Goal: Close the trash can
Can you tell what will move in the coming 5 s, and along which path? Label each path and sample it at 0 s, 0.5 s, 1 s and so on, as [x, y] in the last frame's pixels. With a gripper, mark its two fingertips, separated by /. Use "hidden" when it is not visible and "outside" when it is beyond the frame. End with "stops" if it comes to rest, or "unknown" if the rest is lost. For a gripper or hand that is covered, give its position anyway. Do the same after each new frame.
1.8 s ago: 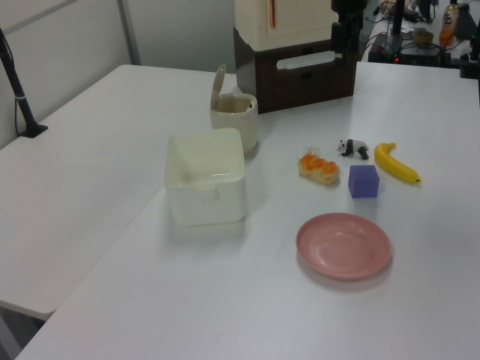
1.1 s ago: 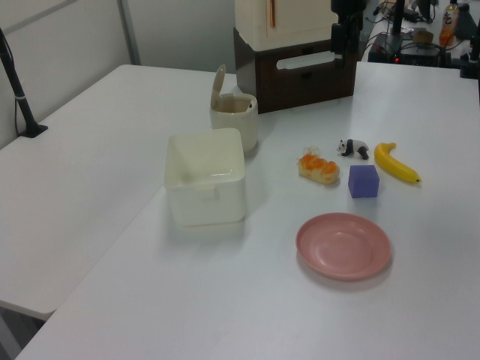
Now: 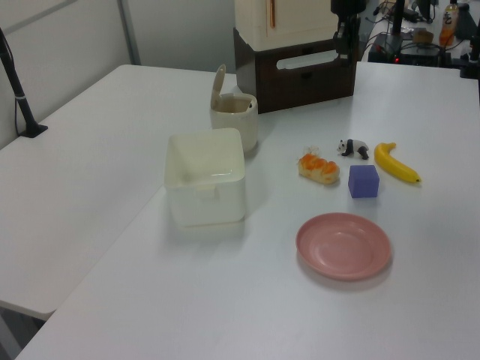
gripper: [346, 65]/[344, 68] [345, 68]/[345, 68] [319, 66]/[319, 66] [277, 55]/[277, 55] [246, 38]/[246, 38] [228, 36]/[228, 36] [218, 50]/[218, 50] [216, 58]/[216, 58] [220, 62]/[220, 62] [220, 64]/[220, 64] [219, 57]/[219, 57]

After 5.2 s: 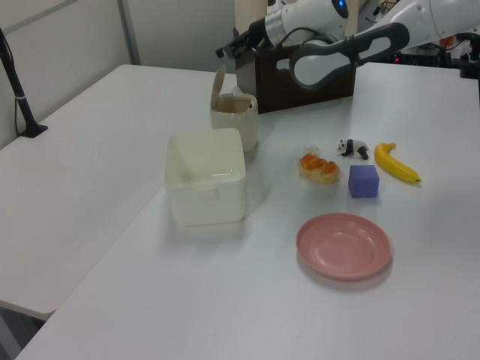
gripper: [218, 53]/[218, 53] [213, 40]/[213, 41] [206, 63]/[206, 63] [206, 58]/[206, 58] [214, 64]/[213, 64] [229, 77]/[229, 77] [240, 97]/[239, 97] [242, 102]/[241, 102] [249, 81]/[248, 81] [310, 71]/[310, 71] [352, 71]/[352, 71]

